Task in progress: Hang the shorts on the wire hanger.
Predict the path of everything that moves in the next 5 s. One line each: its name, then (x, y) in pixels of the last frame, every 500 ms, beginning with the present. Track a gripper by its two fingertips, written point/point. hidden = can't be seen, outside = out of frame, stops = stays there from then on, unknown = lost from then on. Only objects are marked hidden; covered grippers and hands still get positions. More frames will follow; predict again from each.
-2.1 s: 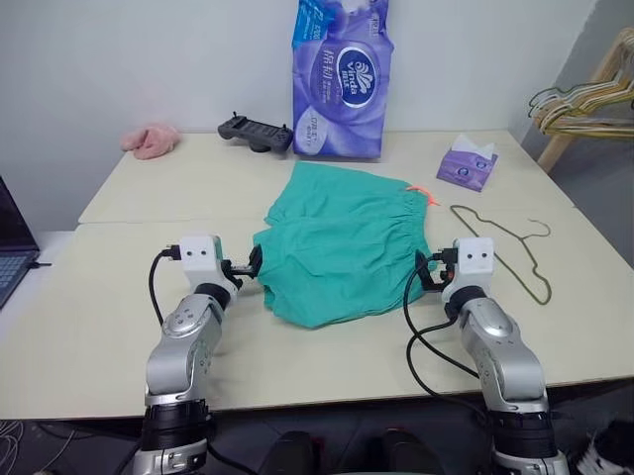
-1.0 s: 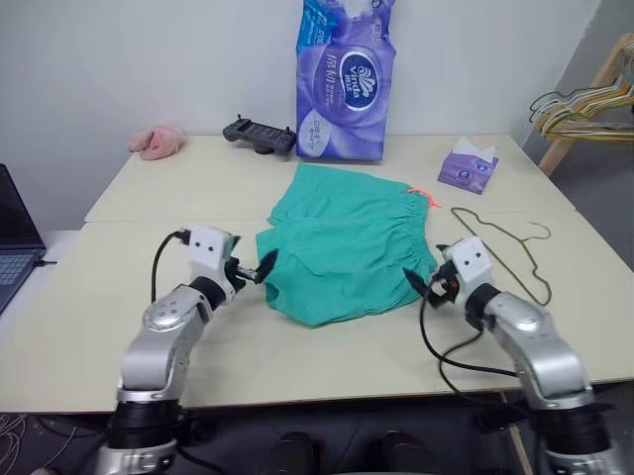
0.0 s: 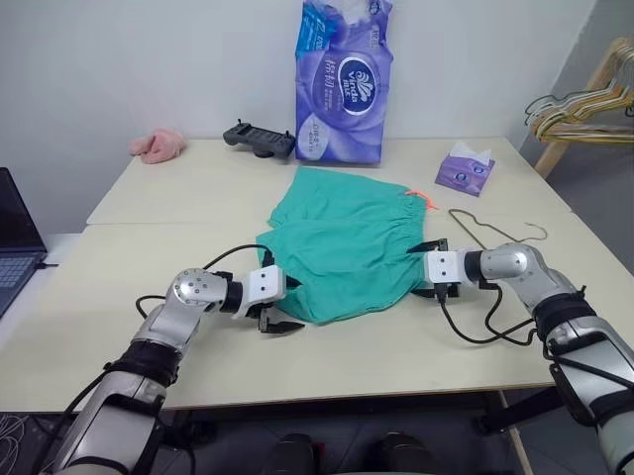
green shorts: (344, 245) (344, 247) (343, 254) (338, 284) (337, 303) (336, 311) (335, 316) (333, 320) stops
olive green wire hanger: (503, 251) (501, 253) (500, 254) (499, 254) (499, 254) (499, 254) (499, 253) (499, 251) (501, 249) (495, 248) (489, 246)
left gripper: (302, 283)/(305, 326) (306, 293)/(308, 317) (296, 312)/(297, 319) (260, 346)/(261, 355) (253, 376)/(253, 386) (255, 381)/(244, 401) (255, 372)/(229, 409) (254, 344)/(232, 392) (305, 257)/(316, 293) (355, 249)/(370, 288) (404, 241)/(424, 283)
right gripper: (406, 251)/(407, 290) (410, 263)/(411, 285) (415, 289)/(414, 295) (412, 339)/(410, 349) (414, 365)/(411, 375) (412, 372)/(424, 399) (409, 374)/(439, 426) (410, 366)/(431, 424) (386, 260)/(372, 301) (454, 253)/(431, 280) (521, 246)/(490, 259)

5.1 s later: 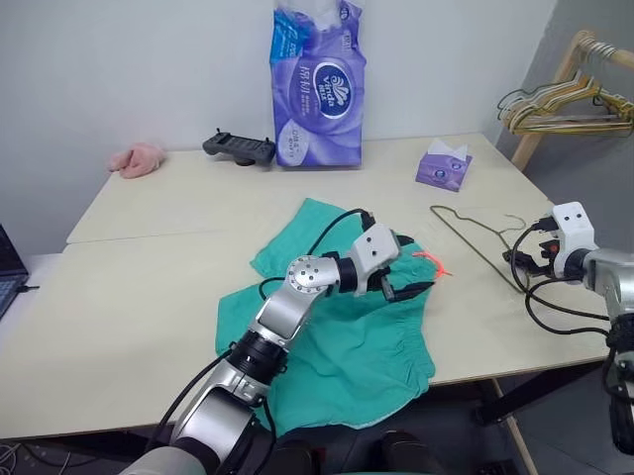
olive green wire hanger: (487, 245) (488, 246) (489, 246) (493, 233) (471, 209) (431, 186) (401, 179) (386, 171) (387, 165) (369, 162) (368, 176)
left gripper: (414, 239)/(435, 282) (422, 236)/(443, 279) (423, 233)/(444, 277) (411, 221)/(432, 263) (381, 204)/(402, 240) (343, 187)/(364, 217) (340, 196)/(355, 223) (342, 215)/(350, 236) (344, 217)/(350, 232) (336, 215)/(340, 223) (327, 207)/(330, 211)
right gripper: (535, 244)/(502, 254) (528, 254)/(507, 261) (520, 265)/(513, 270) (522, 260)/(519, 266) (514, 224)/(512, 231) (493, 174)/(494, 179) (464, 155)/(465, 161) (446, 144)/(447, 150) (447, 139)/(448, 144) (435, 150)/(432, 182) (432, 164)/(425, 210)

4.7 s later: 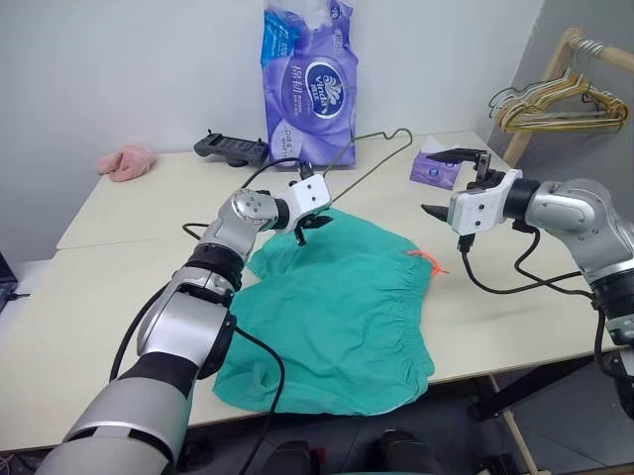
olive green wire hanger: (357, 161) (375, 186) (382, 197) (382, 200) (381, 203) (381, 203) (378, 211) (402, 205) (460, 272) (508, 320) (513, 344)
left gripper: (330, 215)/(334, 219) (326, 202)/(328, 207) (325, 194)/(327, 198) (327, 193)/(329, 197) (328, 196)/(329, 201) (332, 194)/(326, 206) (332, 174)/(324, 216) (314, 173)/(318, 220) (325, 234)/(335, 282) (329, 272)/(344, 319) (328, 274)/(343, 321)
right gripper: (426, 156)/(421, 206) (435, 169)/(427, 214) (437, 182)/(428, 224) (433, 183)/(425, 225) (431, 198)/(429, 208) (432, 198)/(431, 204) (432, 205)/(431, 210) (460, 219)/(459, 224) (499, 333)/(500, 338) (528, 412)/(529, 417) (524, 441)/(525, 446)

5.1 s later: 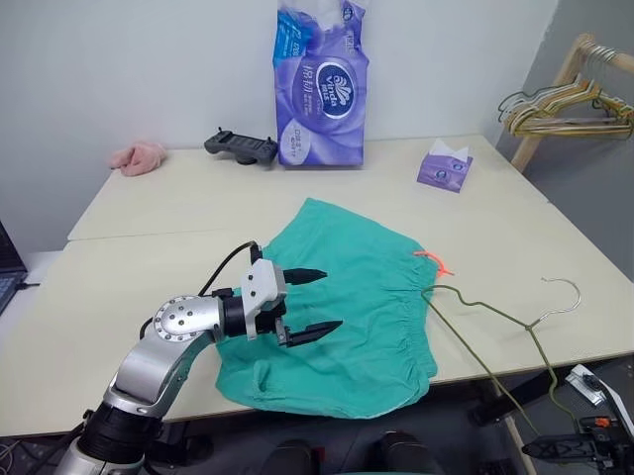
green shorts: (330, 318) (329, 315) (334, 312) (334, 311) (340, 305) (341, 301) (343, 270) (370, 183) (372, 200) (366, 211) (348, 217)
olive green wire hanger: (513, 349) (520, 365) (484, 333) (454, 309) (444, 288) (445, 285) (434, 245) (416, 131) (393, 172) (373, 200) (342, 199)
left gripper: (328, 274)/(343, 322) (328, 278)/(343, 326) (328, 278)/(342, 325) (327, 275)/(342, 322) (329, 269)/(344, 318) (327, 269)/(341, 317) (324, 253)/(338, 301) (315, 205)/(328, 253) (310, 164)/(321, 217) (286, 154)/(297, 202) (281, 178)/(292, 219)
right gripper: (522, 447)/(523, 452) (528, 463)/(529, 468) (487, 430)/(488, 436) (454, 394)/(455, 400) (437, 358)/(438, 363) (436, 350)/(437, 355) (426, 320)/(427, 326) (417, 224)/(418, 229) (424, 234)/(425, 238) (420, 222)/(419, 228) (405, 207)/(404, 213)

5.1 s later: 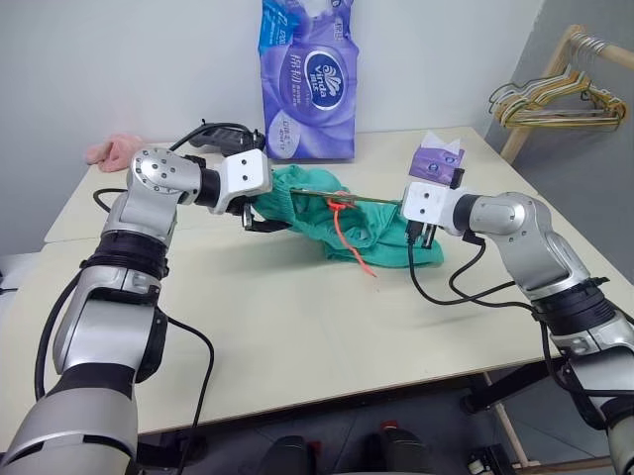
green shorts: (344, 218) (344, 220) (344, 222) (343, 223) (339, 223) (333, 225) (328, 224) (328, 223) (327, 223) (328, 227) (329, 233)
olive green wire hanger: (336, 197) (334, 197) (333, 195) (329, 186) (327, 169) (319, 168) (315, 167) (313, 161) (312, 160) (311, 179) (309, 210)
left gripper: (281, 184)/(292, 225) (285, 193)/(291, 221) (286, 198)/(289, 213) (281, 203)/(282, 210) (277, 201)/(278, 206) (269, 205)/(270, 209) (266, 204)/(266, 208) (265, 200)/(266, 204) (264, 199)/(265, 203) (264, 214)/(265, 218) (263, 238)/(264, 242)
right gripper: (401, 204)/(400, 210) (398, 194)/(395, 210) (396, 184)/(390, 212) (402, 185)/(394, 229) (400, 230)/(380, 258) (368, 227)/(341, 243) (358, 220)/(348, 248) (340, 221)/(339, 257) (342, 216)/(339, 245) (356, 213)/(353, 233) (378, 216)/(378, 225)

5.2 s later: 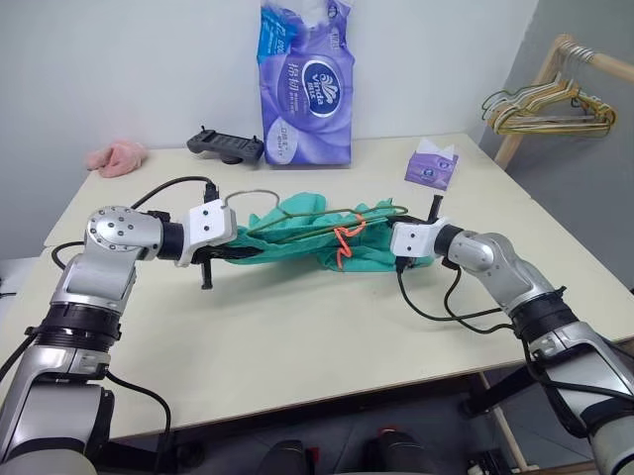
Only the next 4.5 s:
green shorts: (330, 236) (327, 233) (325, 232) (324, 230) (325, 230) (324, 228) (324, 227) (322, 226) (316, 226) (314, 226)
left gripper: (263, 248)/(263, 252) (248, 241)/(248, 246) (244, 235)/(244, 240) (242, 230)/(242, 235) (242, 229)/(242, 234) (240, 224)/(240, 229) (241, 220)/(241, 225) (249, 218)/(249, 223) (258, 219)/(258, 224) (261, 220)/(261, 225)
right gripper: (387, 217)/(387, 222) (386, 219)/(386, 224) (385, 220)/(385, 225) (383, 223)/(383, 228) (383, 225)/(383, 230) (383, 224)/(383, 229) (380, 228)/(380, 233) (364, 223)/(364, 228) (344, 220)/(344, 225) (337, 222)/(337, 227)

